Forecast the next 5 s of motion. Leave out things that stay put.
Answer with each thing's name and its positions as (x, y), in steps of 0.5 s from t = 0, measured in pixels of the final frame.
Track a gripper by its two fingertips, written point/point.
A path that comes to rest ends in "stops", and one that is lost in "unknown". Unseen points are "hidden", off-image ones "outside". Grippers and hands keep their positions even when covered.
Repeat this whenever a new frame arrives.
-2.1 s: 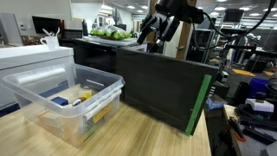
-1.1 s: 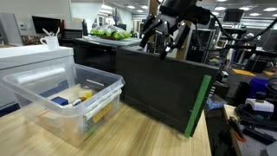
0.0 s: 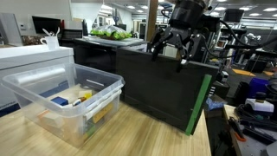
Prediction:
black microwave door with green handle: (163, 87) (162, 81) (158, 75) (153, 73) (148, 71) (144, 71) (144, 71) (143, 70) (140, 70) stops
black robot gripper: (153, 61)/(178, 71) (157, 57)/(178, 67) (164, 57)/(181, 66) (170, 54)/(180, 61) (175, 51)/(179, 55) (169, 40)/(172, 42) (168, 52)/(171, 54) (166, 48)/(168, 50) (158, 42)/(159, 39) (157, 44)/(157, 41) (156, 46)/(155, 43)

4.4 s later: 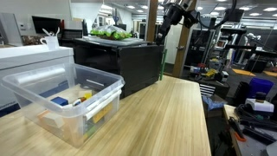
black microwave door with green handle: (140, 70) (139, 70) (138, 69) (136, 69) (135, 68) (137, 69) (149, 72) (158, 76) (160, 78) stops
black robot gripper: (157, 44)/(158, 41) (156, 46)/(155, 43) (156, 47)/(153, 44) (154, 47)/(148, 44) (150, 44)/(143, 42) (145, 38)/(141, 37) (128, 19)/(136, 26) (131, 35)/(135, 39) (137, 39)/(139, 40) (138, 30)/(139, 31) (139, 25)/(142, 26)

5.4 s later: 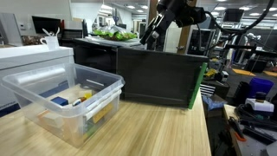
black microwave door with green handle: (160, 78) (160, 78) (159, 76) (155, 74) (151, 73) (147, 71) (143, 70) (140, 70) (140, 70) (140, 70) (138, 69)
black robot gripper: (142, 43)/(150, 44) (152, 64)/(165, 71) (160, 72)/(171, 80) (165, 75)/(174, 81) (166, 72)/(172, 77) (165, 67)/(167, 71) (162, 59)/(161, 61) (155, 54)/(154, 56) (159, 59)/(157, 61) (159, 63)/(157, 64) (152, 60)/(148, 58)

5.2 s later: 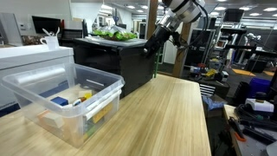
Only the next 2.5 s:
black robot gripper: (148, 57)/(143, 54) (147, 58)/(142, 54) (146, 58)/(140, 53) (145, 58)/(139, 53) stops

